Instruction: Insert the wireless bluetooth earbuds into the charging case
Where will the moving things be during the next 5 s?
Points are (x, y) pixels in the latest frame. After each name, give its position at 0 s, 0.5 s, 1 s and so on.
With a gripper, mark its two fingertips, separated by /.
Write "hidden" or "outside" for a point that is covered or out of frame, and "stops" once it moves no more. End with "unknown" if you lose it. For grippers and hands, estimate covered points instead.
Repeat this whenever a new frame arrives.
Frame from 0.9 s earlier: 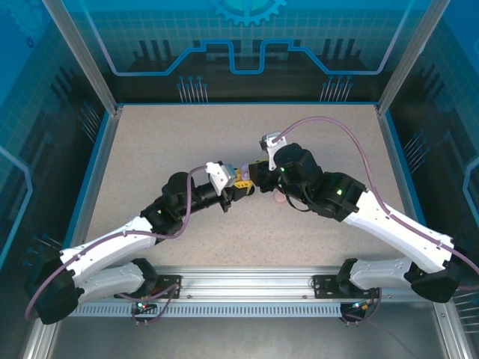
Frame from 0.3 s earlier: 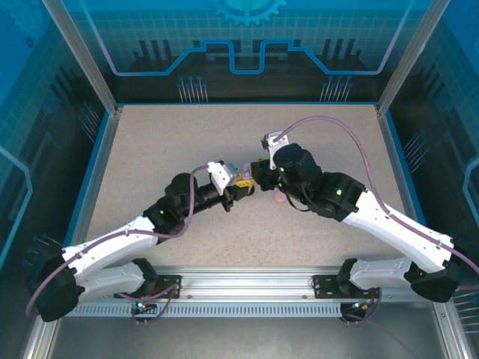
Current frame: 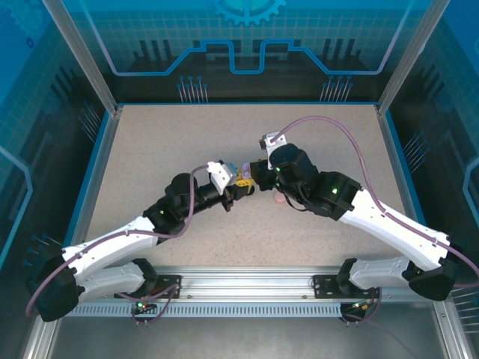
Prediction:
purple charging case: (247, 171) (246, 170) (246, 170) (245, 170) hidden hidden (247, 171) (248, 170) hidden (247, 179) (231, 203)
robot's left gripper: (249, 175)/(252, 179) (249, 175)/(252, 179) (249, 175)/(252, 179) (249, 174)/(252, 178) (249, 174)/(252, 178) (249, 174)/(252, 178) (250, 176)/(253, 180) (250, 175)/(253, 180) (251, 176)/(254, 181) (245, 182)/(248, 185) (228, 208)/(231, 208)
robot's right gripper: (254, 164)/(260, 162) (253, 162)/(258, 160) (253, 163)/(258, 161) (252, 162)/(257, 160) (250, 163)/(256, 161) (245, 167)/(257, 163) (255, 161)/(278, 151) (238, 178)/(252, 168) (244, 178)/(257, 165) (267, 179)/(290, 165) (278, 190)/(303, 181)

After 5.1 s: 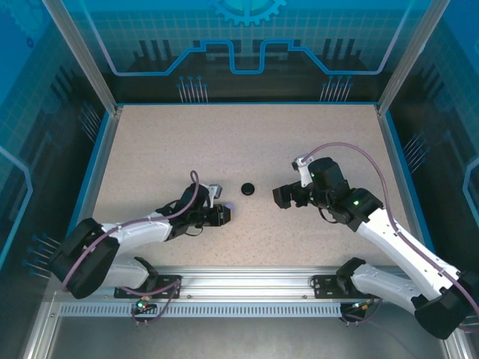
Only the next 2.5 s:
robot's left gripper: (227, 215)/(230, 215) (225, 218)/(233, 218) (203, 198)/(226, 199) (156, 170)/(183, 169) (155, 173)/(181, 174) (159, 166)/(184, 167)
robot's right gripper: (277, 191)/(303, 181) (277, 193)/(302, 184) (297, 182)/(325, 175) (314, 183)/(340, 180) (307, 175)/(332, 170) (308, 168)/(332, 164)

